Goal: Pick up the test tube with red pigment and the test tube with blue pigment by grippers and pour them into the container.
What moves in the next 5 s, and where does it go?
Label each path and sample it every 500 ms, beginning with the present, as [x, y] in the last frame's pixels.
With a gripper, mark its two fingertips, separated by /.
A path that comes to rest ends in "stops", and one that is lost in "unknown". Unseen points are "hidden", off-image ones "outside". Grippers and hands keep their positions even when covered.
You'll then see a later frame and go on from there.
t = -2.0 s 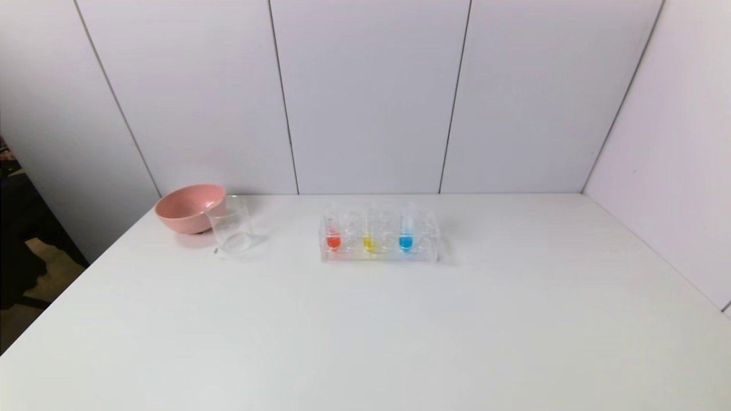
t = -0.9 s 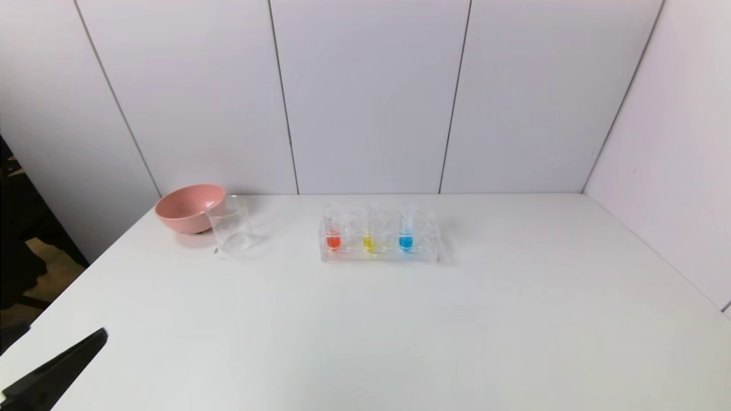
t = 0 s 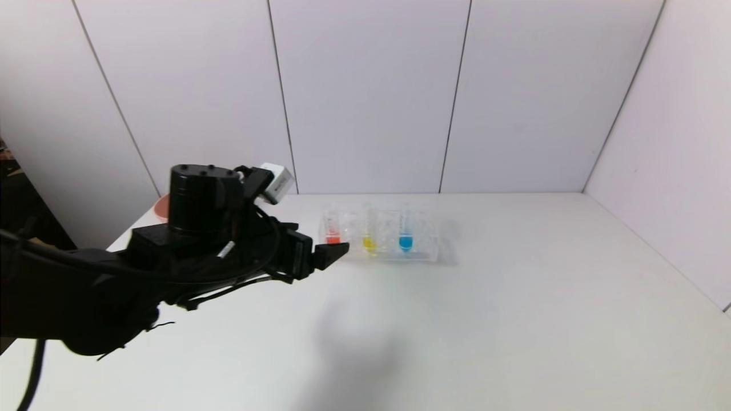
test tube with red pigment: [332, 228] [332, 228] hidden hidden hidden hidden hidden hidden hidden [262, 206] [198, 205]
robot's left gripper: [298, 227]/[344, 243] [288, 223]/[340, 227] [300, 220]/[349, 220] [306, 221]/[353, 221] [309, 222]/[350, 222] [324, 222]/[335, 222] [325, 214]/[336, 214] [324, 185]/[335, 185] [324, 190]/[336, 191] [251, 195]/[261, 197] [168, 204]/[177, 206]

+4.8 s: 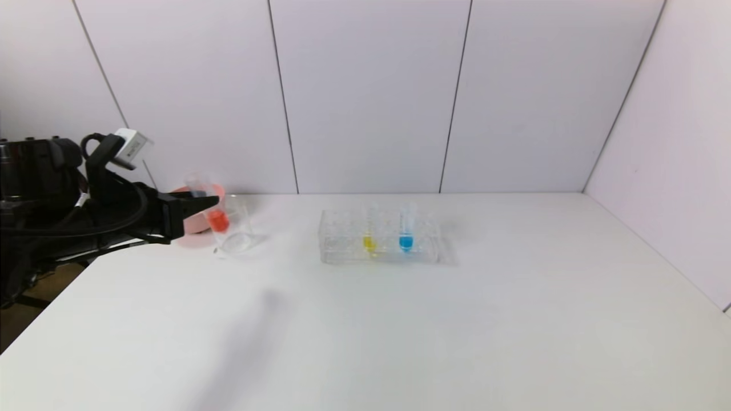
test tube with red pigment: [209, 204] [182, 207] [155, 209] [173, 193] [178, 194] [179, 200] [180, 205] [185, 203] [188, 201] stops
robot's left gripper: [199, 197]/[207, 200] [138, 212]/[147, 215] [151, 202]/[159, 204] [170, 181]/[177, 184] [180, 184]/[187, 188] [181, 195]/[186, 201] [182, 198]/[185, 206] [189, 193]/[192, 202] [191, 192]/[194, 201] stops

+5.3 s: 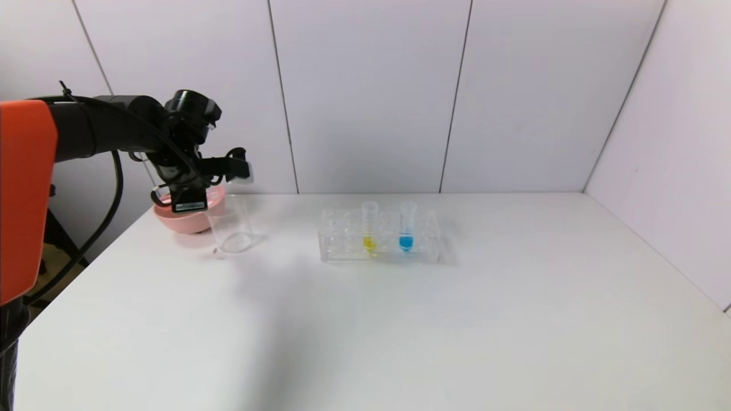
test tube with red pigment: [191, 198] [187, 196] [184, 195] [185, 193] [190, 194] [194, 189] [196, 180] [187, 167] [147, 191] [134, 189] [163, 188]
robot's left gripper: [195, 190]/[196, 200] [186, 187]/[187, 197] [181, 186]/[182, 197] [183, 183]/[183, 194] [192, 184]/[192, 195] [195, 181]/[195, 192] [204, 170]/[211, 178] [181, 155]/[193, 157] [133, 190]/[148, 189] [125, 188]/[139, 186] [162, 175]/[174, 174]

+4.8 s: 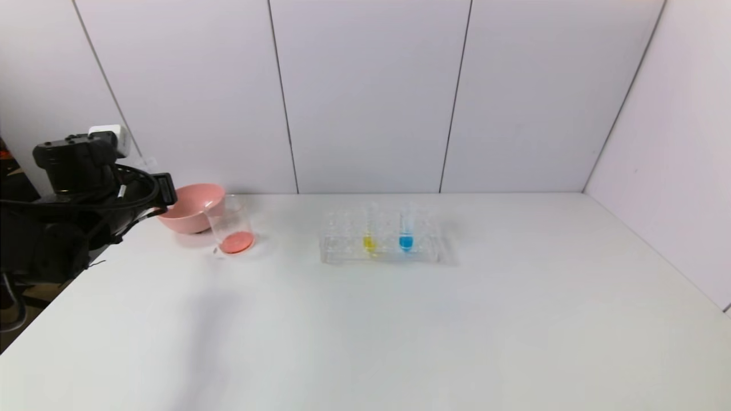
test tube with red pigment: [154, 186] [176, 190] [187, 202] [196, 211] hidden hidden [196, 211] stops
robot's left gripper: [149, 180]/[162, 178] [172, 179]/[183, 178] [165, 179]/[193, 176] [170, 171]/[217, 169] [239, 193]/[266, 207] [339, 225]/[378, 257] [393, 226]/[454, 246] [402, 235]/[459, 240] [390, 228]/[439, 230] [385, 221]/[431, 221] [391, 221]/[423, 221]

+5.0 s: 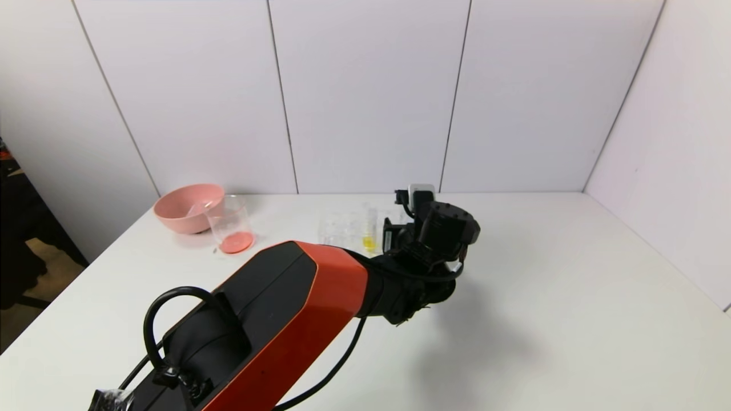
test tube with blue pigment: [407, 228] hidden hidden hidden hidden [370, 231] [286, 230] [180, 229] [137, 226] [162, 202] [177, 192]
robot's left gripper: [391, 221]/[423, 221] [403, 220]/[413, 220] [403, 208]/[414, 208] [408, 177]/[420, 177] [410, 189]/[422, 191] [384, 218]/[395, 224] [276, 222]/[284, 229] [170, 219]/[176, 227] [141, 218]/[148, 223] [162, 192]/[167, 195] [181, 183]/[186, 186]

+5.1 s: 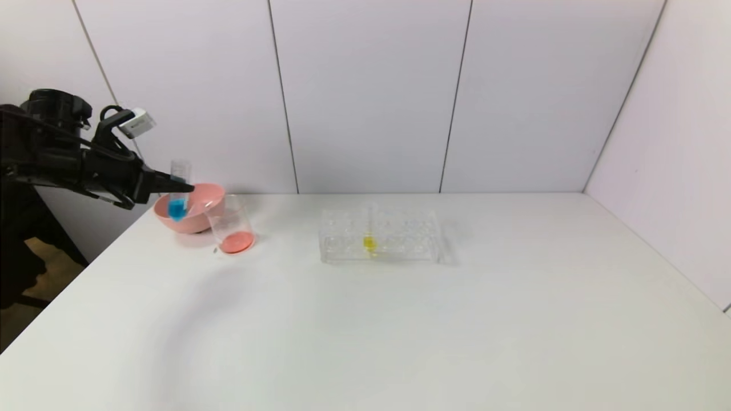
test tube with blue pigment: [178, 192] [178, 197] [175, 198] [180, 198] [187, 198] [191, 198] [193, 200] [192, 201] [192, 200] [186, 197] [183, 195]
robot's left gripper: [181, 183]/[187, 186] [183, 189]/[188, 194] [179, 191]/[183, 199] [190, 190]/[193, 199] [196, 187]/[197, 197] [198, 190]/[199, 200] [199, 196]/[199, 206] [198, 198]/[197, 208] [196, 199]/[195, 209] [189, 195]/[188, 205] [188, 189]/[187, 200]

